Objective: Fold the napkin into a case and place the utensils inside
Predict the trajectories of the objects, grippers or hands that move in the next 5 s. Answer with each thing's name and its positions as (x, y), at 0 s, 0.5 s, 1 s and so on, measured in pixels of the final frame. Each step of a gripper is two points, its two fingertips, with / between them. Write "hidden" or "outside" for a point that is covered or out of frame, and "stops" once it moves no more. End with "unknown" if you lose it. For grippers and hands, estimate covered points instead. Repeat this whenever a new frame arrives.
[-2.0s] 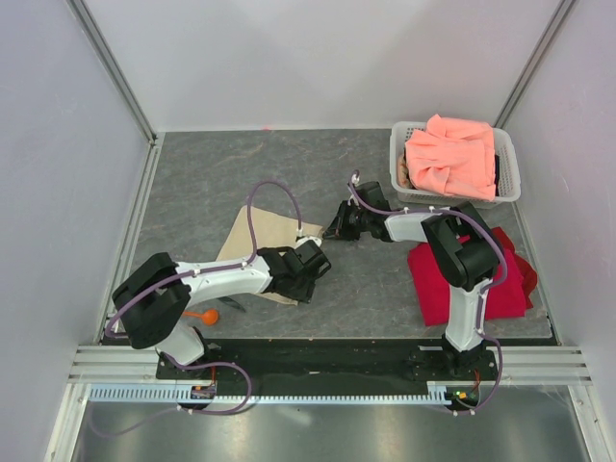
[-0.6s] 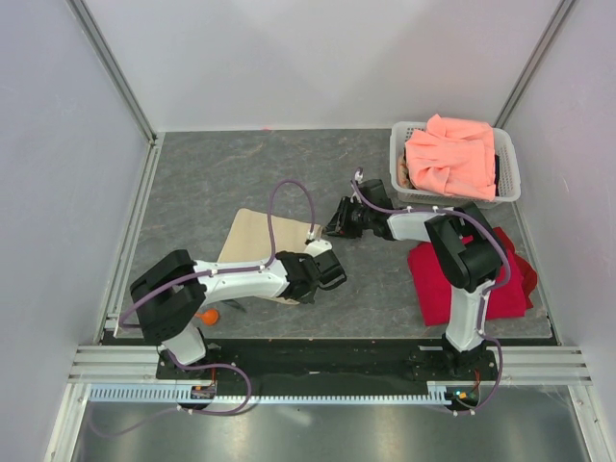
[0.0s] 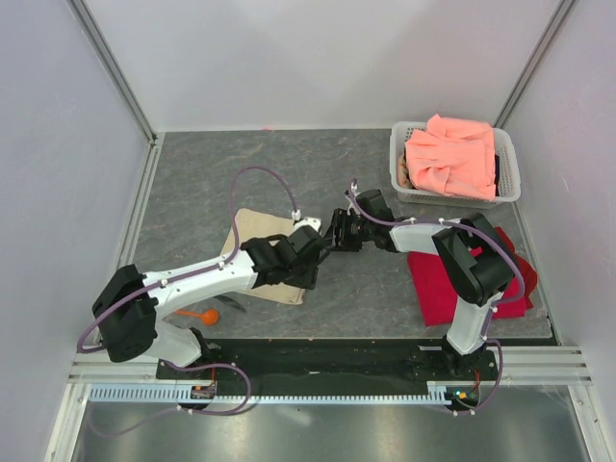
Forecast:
beige napkin: (269, 255) (269, 255) (269, 255) (274, 251) (295, 243) (300, 245) (300, 245) (301, 245) (304, 246) (310, 248) (312, 248)
robot's left gripper: (302, 279)/(314, 281) (297, 250)/(307, 249) (278, 242)/(287, 239) (272, 240)/(281, 237) (271, 239)/(280, 235) (267, 241)/(276, 237) (266, 242)/(274, 238) (268, 243)/(276, 239) (268, 243)/(276, 239) (263, 241)/(271, 237) (229, 239)/(238, 231)
robot's right gripper: (320, 246)/(331, 248) (314, 256)/(326, 257) (298, 295)/(305, 295) (311, 286)/(311, 286) (348, 257)/(353, 257) (352, 259)/(364, 258) (352, 253)/(361, 252) (346, 260)/(352, 260) (354, 260)/(354, 260) (357, 257)/(371, 254) (301, 272)/(312, 265)

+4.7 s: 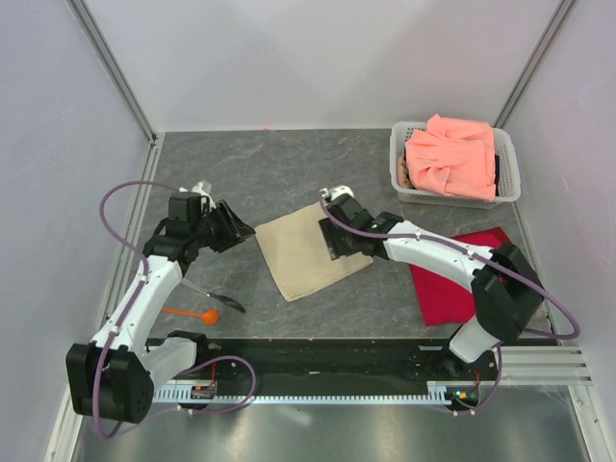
robot's left gripper: (244, 237)/(253, 231) (227, 246)/(236, 237) (229, 246)/(237, 238) (230, 246)/(239, 238) (230, 243)/(238, 235) (236, 246)/(245, 237) (245, 254)/(256, 238) (245, 251)/(256, 236) (245, 252)/(256, 237) (245, 255)/(256, 239) (249, 263)/(260, 241)
robot's right gripper: (333, 250)/(352, 242) (283, 290)/(295, 280) (278, 301)/(291, 289) (286, 300)/(295, 291) (287, 293)/(288, 292) (290, 291)/(291, 291) (291, 284)/(292, 284) (285, 300)/(296, 291) (285, 304)/(295, 293) (287, 296)/(287, 296) (299, 276)/(299, 276)

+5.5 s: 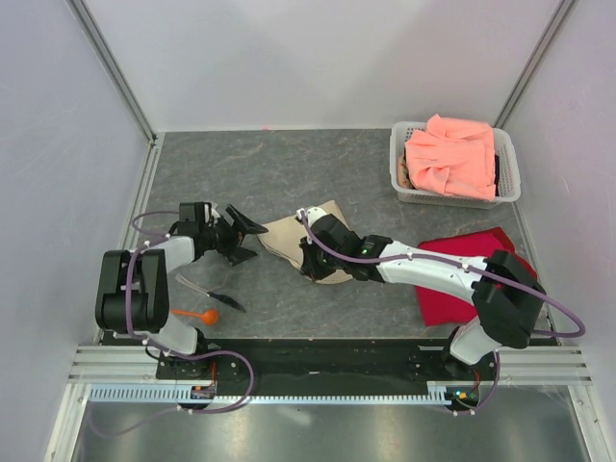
beige napkin: (311, 242) (310, 243) (309, 248) (308, 253) (307, 258) (306, 255) (306, 251) stops
robot's left gripper: (256, 252)/(266, 230) (268, 242)/(275, 228) (260, 237)/(260, 237) (245, 238)/(245, 238) (276, 230)/(276, 230) (282, 231)/(282, 231) (281, 224)/(281, 224) (282, 224)/(282, 224) (283, 223)/(292, 221) (277, 207)/(278, 207) (283, 215)/(283, 215)
robot's right gripper: (303, 271)/(303, 271) (302, 275)/(302, 275) (305, 289)/(305, 289) (291, 303)/(291, 303) (311, 301)/(311, 301) (321, 297)/(322, 297) (321, 290)/(337, 284) (307, 275)/(318, 270) (314, 274)/(314, 274) (312, 274)/(314, 273) (309, 272)/(318, 269)

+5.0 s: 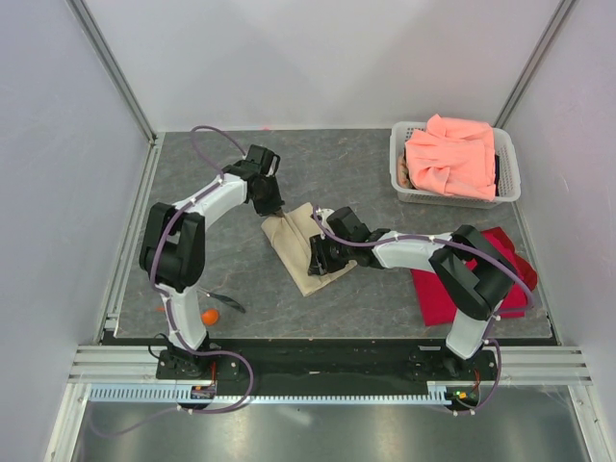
robot's left gripper: (282, 215)/(282, 215) (289, 218)/(289, 218) (289, 210)/(291, 209) (286, 230)/(287, 230) (275, 217)/(275, 217) (279, 225)/(279, 225) (280, 229)/(280, 229) (281, 229)/(281, 229) (283, 227)/(284, 226) (311, 255)/(317, 254) (327, 277)/(337, 277)
robot's right gripper: (310, 272)/(317, 269) (310, 272)/(325, 267) (314, 269)/(326, 264) (317, 267)/(331, 261) (300, 254)/(308, 251) (279, 252)/(281, 251) (275, 251)/(277, 251) (291, 266)/(293, 266) (303, 278)/(306, 277) (330, 250)/(340, 249) (338, 264)/(345, 263)

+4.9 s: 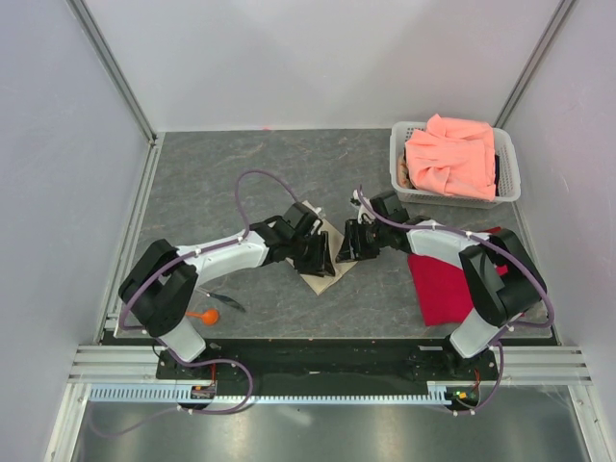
robot's left gripper: (324, 274)/(334, 273) (326, 277)/(336, 277) (327, 278)/(336, 279) (330, 278)/(330, 278) (331, 279)/(331, 279) (327, 278)/(337, 278) (297, 232)/(297, 232) (299, 226)/(299, 226) (297, 220)/(300, 219) (306, 226)/(315, 224) (322, 258)/(332, 258)
robot's right gripper: (337, 260)/(345, 260) (337, 269)/(343, 269) (335, 269)/(340, 269) (335, 272)/(338, 272) (335, 278)/(335, 278) (336, 273)/(341, 273) (323, 280)/(323, 280) (326, 286)/(326, 286) (328, 285)/(329, 285) (340, 240)/(359, 239) (345, 258)/(353, 258)

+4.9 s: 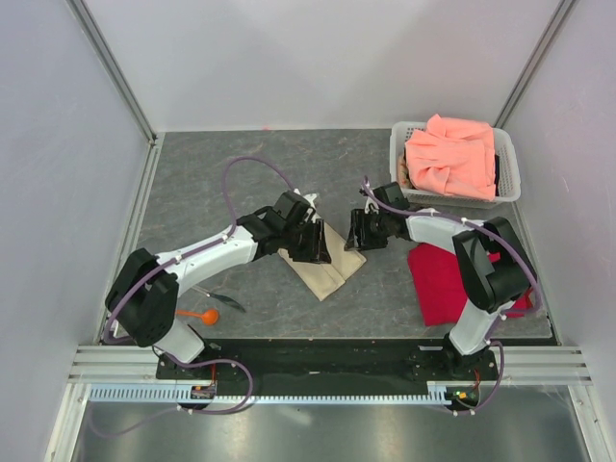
beige napkin: (316, 252) (306, 264) (304, 266) (304, 266) (305, 266) (307, 269) (310, 271) (314, 273) (317, 276) (320, 275) (322, 274)
robot's left gripper: (320, 260)/(330, 260) (320, 273)/(334, 275) (327, 288)/(352, 295) (329, 290)/(356, 298) (334, 293)/(349, 298) (339, 293)/(339, 293) (336, 293)/(336, 293) (340, 293)/(340, 293) (344, 295)/(344, 295) (340, 282)/(346, 282) (307, 249)/(307, 249)
robot's right gripper: (346, 249)/(359, 249) (337, 277)/(354, 279) (364, 252)/(387, 257) (368, 252)/(393, 257) (368, 257)/(393, 261) (356, 260)/(378, 264) (337, 252)/(356, 258) (330, 253)/(343, 257) (335, 256)/(339, 257) (338, 256)/(338, 256) (341, 254)/(341, 254)

